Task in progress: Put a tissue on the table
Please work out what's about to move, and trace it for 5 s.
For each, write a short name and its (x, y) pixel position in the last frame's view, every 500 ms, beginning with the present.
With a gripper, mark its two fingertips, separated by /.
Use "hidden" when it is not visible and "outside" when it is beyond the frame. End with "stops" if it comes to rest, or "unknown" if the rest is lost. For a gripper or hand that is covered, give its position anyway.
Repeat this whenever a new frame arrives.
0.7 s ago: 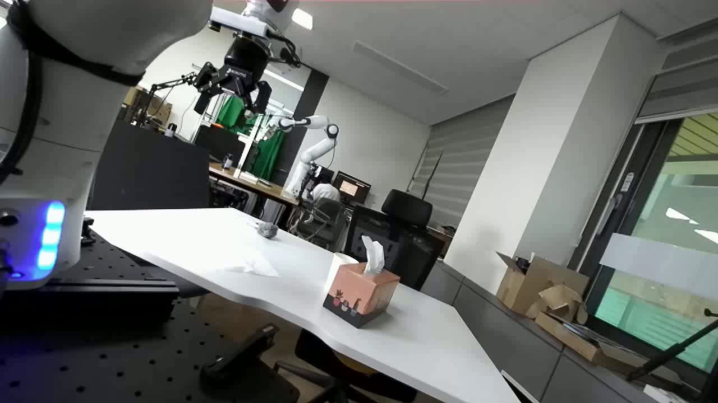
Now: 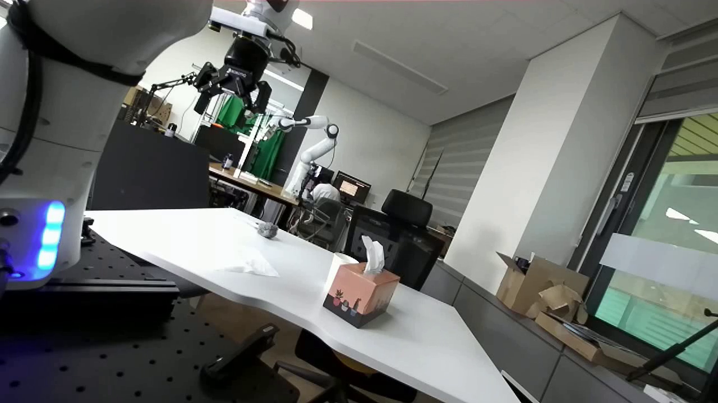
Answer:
gripper: (239, 125)/(202, 112) (252, 128)/(214, 117) (318, 145)/(280, 142) (347, 162)/(310, 157) (347, 162)/(310, 157) (347, 163)/(310, 158) (361, 181)/(327, 177) (385, 207)/(353, 206) (391, 219)/(361, 219) (392, 219)/(362, 219) (387, 227)/(357, 227)

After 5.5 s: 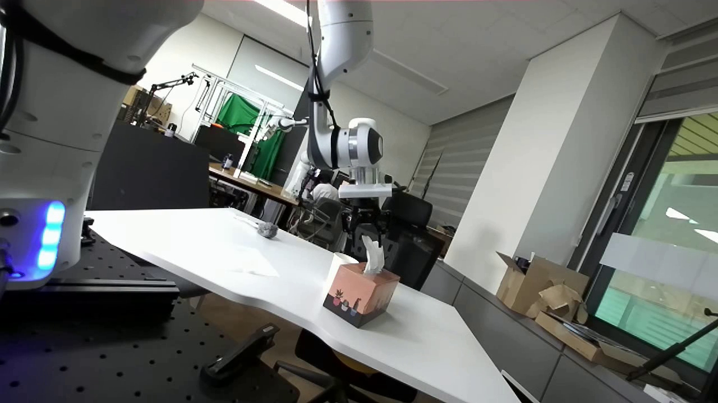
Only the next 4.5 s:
white tissue: (374, 256) (374, 256) (375, 253) (372, 243) (360, 220) (322, 217) (272, 233) (255, 242) stops
gripper: (380, 243)/(356, 244) (373, 249)/(365, 249) (373, 244)/(373, 244) (383, 220)/(383, 220) (381, 190)/(381, 191) (332, 186)/(332, 186) (268, 209)/(266, 209) (256, 220)/(240, 219) (272, 220)/(245, 217) (300, 211)/(273, 209)

